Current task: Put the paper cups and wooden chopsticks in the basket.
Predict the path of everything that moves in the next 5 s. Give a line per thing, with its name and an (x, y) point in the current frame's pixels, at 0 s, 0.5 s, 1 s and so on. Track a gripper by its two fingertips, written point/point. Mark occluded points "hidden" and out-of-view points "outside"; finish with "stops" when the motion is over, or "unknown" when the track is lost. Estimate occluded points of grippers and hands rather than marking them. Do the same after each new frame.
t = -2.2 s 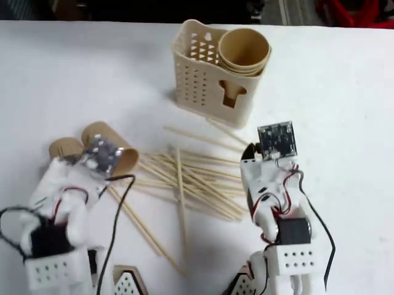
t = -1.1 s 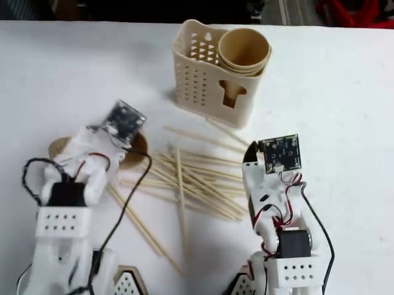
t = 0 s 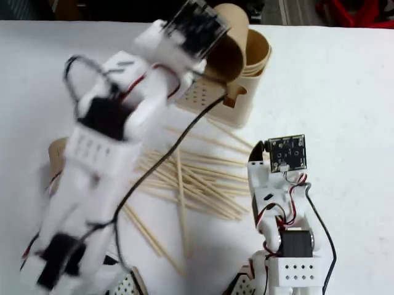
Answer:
brown paper cup: (226, 43) (237, 50) (247, 39) (244, 52) stops
left gripper: (206, 49)/(211, 53) (220, 50)/(225, 54) (225, 34)/(230, 37) (217, 37)/(233, 44) (184, 35)/(204, 46) (151, 34)/(175, 48) (87, 93)/(112, 110) (62, 151)/(87, 169) (53, 168)/(79, 188) (51, 172)/(78, 192) (52, 175)/(78, 194)

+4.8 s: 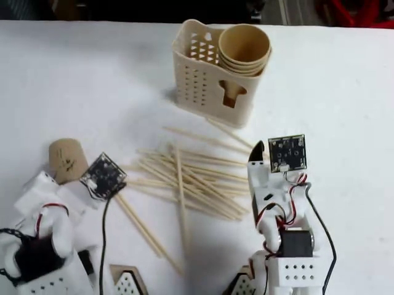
brown paper cup: (72, 168) (72, 168) (74, 169) (95, 162) (149, 115) (198, 80) (239, 60) (251, 45) (247, 42) (245, 45) (244, 49)
left gripper: (52, 177)/(79, 195) (52, 173)/(76, 191) (57, 173)/(74, 185) (80, 167)/(85, 172) (126, 125)/(132, 130) (172, 89)/(178, 94) (216, 64)/(221, 68) (227, 47)/(233, 52) (223, 38)/(229, 43) (217, 35)/(229, 42) (214, 36)/(232, 46)

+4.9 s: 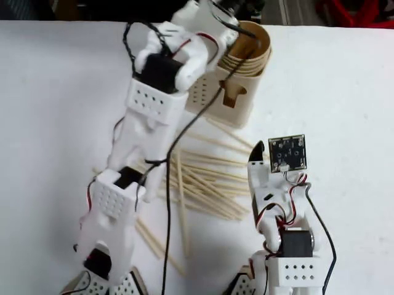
wooden chopstick: (194, 187) (194, 187) (194, 187) (194, 187) (194, 187) (194, 187) (194, 187) (194, 187) (194, 187) (190, 185) (188, 174)
wooden chopstick: (187, 191) (187, 191) (187, 191) (187, 191) (187, 191) (187, 191) (187, 191) (187, 191) (187, 191) (187, 188) (187, 176)
wooden chopstick: (205, 183) (205, 183) (205, 183) (205, 183) (205, 183) (205, 183) (205, 183) (205, 183) (205, 183) (200, 182) (195, 174)
wooden chopstick: (198, 184) (198, 184) (198, 184) (198, 184) (198, 184) (198, 184) (198, 184) (198, 184) (198, 184) (195, 183) (192, 176)
left gripper: (212, 34)/(230, 43) (220, 47)/(238, 58) (176, 45)/(198, 58) (119, 69)/(138, 79) (77, 116)/(86, 121) (54, 149)/(58, 150) (60, 161)/(65, 161) (63, 167)/(69, 167) stops
right gripper: (261, 141)/(274, 141) (261, 141)/(274, 141) (261, 141)/(274, 141) (261, 141)/(274, 141) (261, 141)/(274, 141) (245, 145)/(259, 142) (204, 154)/(220, 145) (173, 170)/(190, 155) (165, 184)/(180, 166) (166, 178)/(173, 170) (170, 166)/(175, 161)

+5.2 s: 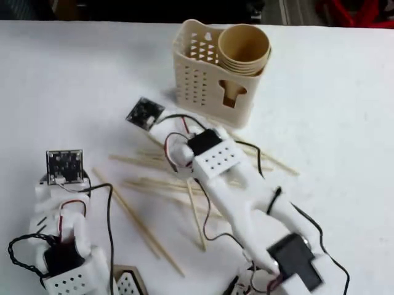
wooden chopstick: (192, 198) (194, 198) (188, 192) (186, 185) stops
wooden chopstick: (187, 168) (178, 141) (172, 106) (172, 71) (188, 40) hidden hidden (192, 54) stops
wooden chopstick: (187, 171) (180, 146) (176, 113) (176, 78) (190, 44) hidden hidden (198, 71) stops
wooden chopstick: (193, 170) (184, 151) (175, 133) (181, 133) (200, 138) stops
wooden chopstick: (191, 172) (187, 159) (180, 152) (173, 142) (177, 143) stops
right gripper: (172, 161)/(177, 156) (166, 131)/(172, 126) (157, 97)/(165, 92) (155, 58)/(163, 54) (167, 7)/(176, 4) (174, 6)/(185, 2) (180, 18)/(197, 14) (184, 55)/(206, 49) (178, 111)/(200, 103) (177, 138)/(199, 133) (181, 143)/(198, 141)

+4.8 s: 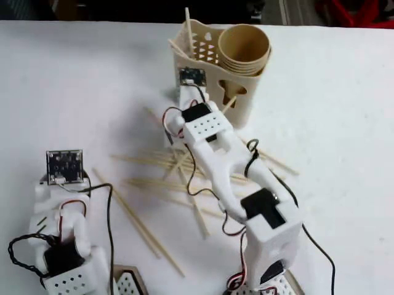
wooden chopstick: (200, 138) (193, 136) (193, 125) (191, 77) (198, 28) (195, 54) (195, 60) (195, 65) (195, 69) stops
left gripper: (63, 167)/(69, 167) (63, 167)/(69, 167) (63, 167)/(69, 167) (63, 167)/(69, 167) (63, 167)/(69, 167) (63, 167)/(69, 167) (63, 162)/(74, 163) (62, 157)/(79, 160) (81, 149)/(103, 165) (139, 158)/(149, 186) (167, 166)/(169, 194)
right gripper: (179, 145)/(201, 141) (186, 141)/(193, 141) (188, 127)/(195, 127) (180, 85)/(188, 84) (196, 20)/(204, 20) (191, 19)/(209, 17) (205, 70)/(224, 67) (218, 120)/(239, 116) (244, 149)/(265, 147) (261, 147)/(282, 149) (270, 145)/(291, 149)

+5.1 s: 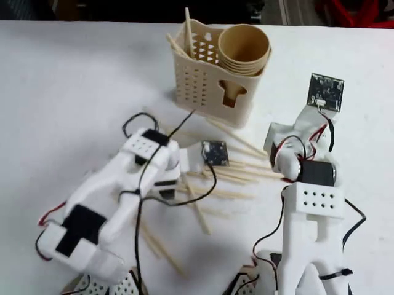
wooden chopstick: (187, 186) (187, 182) (185, 187) (178, 191) (176, 191) (170, 191) stops
wooden chopstick: (177, 143) (182, 137) (185, 127) stops
wooden chopstick: (196, 187) (188, 172) (187, 173) (182, 160) (172, 112) (165, 53) (177, 31) (202, 26) (214, 51) (214, 57) (214, 57)
wooden chopstick: (178, 188) (171, 177) (170, 178) (165, 167) (159, 125) (156, 70) (172, 47) (197, 41) (208, 65) (207, 75) (207, 75)
left gripper: (171, 167)/(172, 195) (176, 167)/(177, 179) (174, 173)/(176, 180) (158, 166)/(160, 172) (141, 137)/(145, 141) (147, 78)/(154, 82) (175, 15)/(185, 21) (200, 15)/(208, 19) (187, 20)/(213, 30) (140, 42)/(167, 52) (82, 76)/(107, 81)

